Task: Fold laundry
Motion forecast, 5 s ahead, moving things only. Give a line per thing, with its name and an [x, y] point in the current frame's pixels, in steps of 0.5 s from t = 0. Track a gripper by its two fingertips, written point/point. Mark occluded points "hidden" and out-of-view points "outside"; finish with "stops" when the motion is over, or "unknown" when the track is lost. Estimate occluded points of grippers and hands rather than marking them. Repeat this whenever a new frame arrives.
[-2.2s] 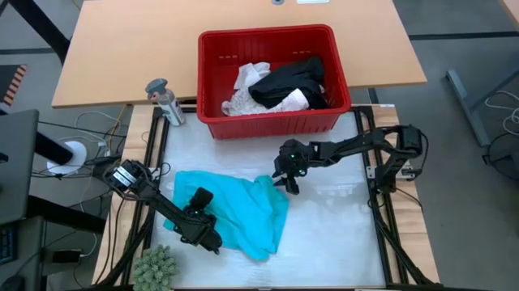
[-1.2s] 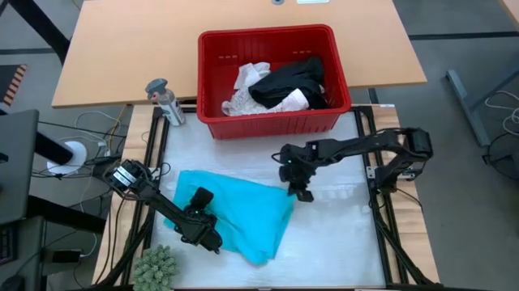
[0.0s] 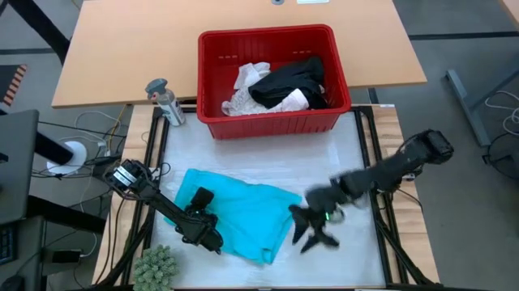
turquoise cloth: [234, 214] [256, 224] [268, 222] [268, 222] [269, 222] [268, 222] [264, 223] stops
robot's left gripper: [196, 199]/[193, 204] [222, 217]/[221, 224] [231, 214]/[231, 221] [231, 214]/[231, 221] [231, 214]/[231, 221] [229, 215]/[230, 221] [226, 221]/[226, 227] [231, 225]/[231, 231] [228, 239]/[228, 246] [229, 228]/[228, 235] [267, 251]/[266, 257]
robot's right gripper: [300, 253]/[292, 244] [276, 260]/[273, 247] [301, 268]/[301, 255] [303, 268]/[304, 256] [316, 251]/[316, 250] [316, 276]/[314, 269] [305, 272]/[304, 262] [292, 249]/[292, 243] [297, 249]/[296, 243] [298, 249]/[298, 243] [299, 255]/[298, 249]

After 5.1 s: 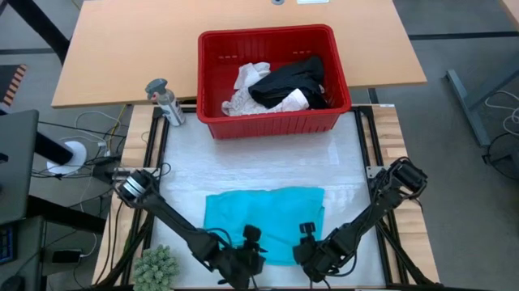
turquoise cloth: [263, 226] [263, 227] [263, 227] [262, 225] [262, 209] [261, 201] stops
robot's left gripper: [268, 251]/[267, 257] [276, 261]/[272, 273] [272, 242]/[269, 254] [238, 229]/[237, 238] [238, 202]/[236, 208] [260, 233]/[257, 241] [277, 239]/[269, 252] [280, 235]/[273, 248] [281, 228]/[276, 242] [276, 226]/[275, 232] [270, 232]/[270, 232]
robot's right gripper: [299, 256]/[298, 249] [304, 266]/[301, 250] [291, 261]/[288, 244] [295, 258]/[294, 241] [300, 246]/[299, 229] [310, 254]/[310, 237] [313, 258]/[314, 241] [314, 259]/[315, 242] [314, 260]/[315, 243] [315, 260]/[316, 243] [321, 225]/[326, 211]

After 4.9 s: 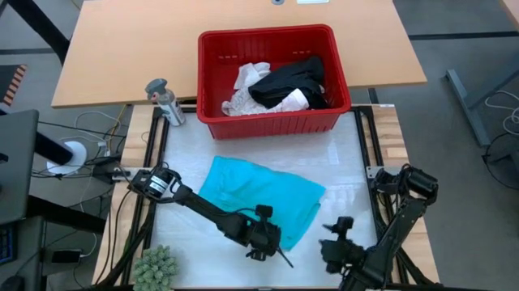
turquoise cloth: [259, 201] [256, 205] [253, 207] [253, 207] [258, 208] [257, 207] [255, 204] [252, 202] [244, 200] [237, 199] [231, 197]
robot's left gripper: [272, 231]/[272, 231] [266, 239]/[266, 239] [260, 241]/[260, 241] [260, 241]/[260, 241] [266, 239]/[266, 239] [279, 245]/[279, 245] [278, 244]/[278, 244] [263, 226]/[263, 226] [253, 225]/[253, 225] [240, 218]/[240, 218] [221, 213]/[221, 213]
robot's right gripper: [318, 237]/[322, 222] [313, 196]/[322, 183] [299, 193]/[307, 182] [294, 205]/[300, 194] [299, 200]/[300, 200] [300, 194]/[300, 193] [294, 184]/[294, 184] [285, 174]/[285, 173] [271, 167]/[271, 167] [246, 175]/[246, 175] [246, 169]/[247, 168]

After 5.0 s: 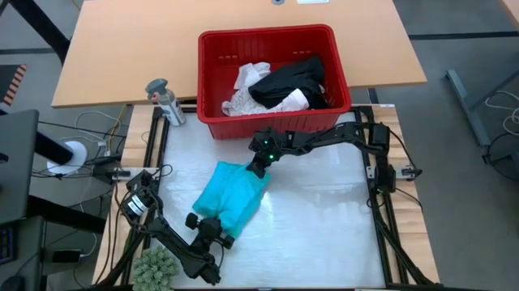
robot's left gripper: [221, 213]/[221, 213] [223, 216]/[225, 217] [216, 214]/[222, 218] [209, 212]/[215, 217] [209, 212]/[215, 217] [210, 214]/[216, 219] stops
robot's right gripper: [246, 169]/[247, 168] [246, 168]/[248, 163] [247, 163]/[248, 157] [262, 191]/[257, 182] [261, 208]/[255, 197] [257, 212]/[250, 199] [252, 207]/[244, 197] [250, 206]/[244, 197] [251, 205]/[245, 197] [241, 196]/[241, 195] [225, 180]/[225, 179]

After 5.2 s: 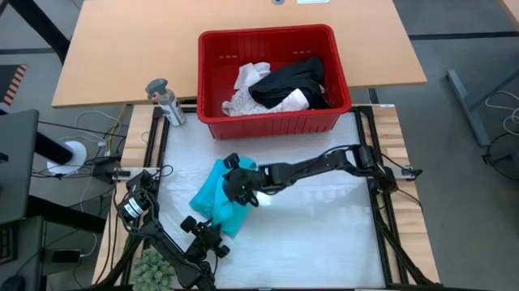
robot's left gripper: [213, 216]/[219, 221] [214, 217]/[220, 222] [216, 218]/[222, 223] [217, 219]/[223, 224] [217, 219]/[223, 225] [219, 224]/[225, 230] [236, 218]/[241, 223] [241, 185]/[242, 186] [232, 179]/[240, 186] [223, 189]/[232, 195] [216, 187]/[226, 192]
robot's right gripper: [224, 175]/[224, 174] [215, 175]/[215, 174] [215, 173]/[214, 166] [212, 160]/[211, 150] [216, 168]/[214, 158] [218, 177]/[215, 167] [251, 181]/[246, 171] [285, 178]/[281, 170] [305, 166]/[301, 157] [311, 165]/[307, 156] [311, 168]/[308, 159]

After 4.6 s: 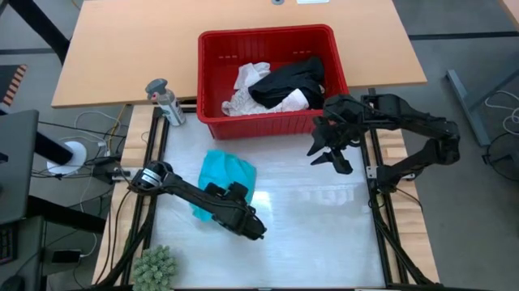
robot's left gripper: [223, 189]/[232, 195] [219, 188]/[227, 192] [226, 190]/[226, 190] [242, 187]/[248, 193] [223, 179]/[232, 185] [220, 184]/[230, 190] [225, 186]/[235, 191] [226, 184]/[233, 187] [231, 189]/[232, 189] [221, 188]/[221, 188] [232, 191]/[234, 193]

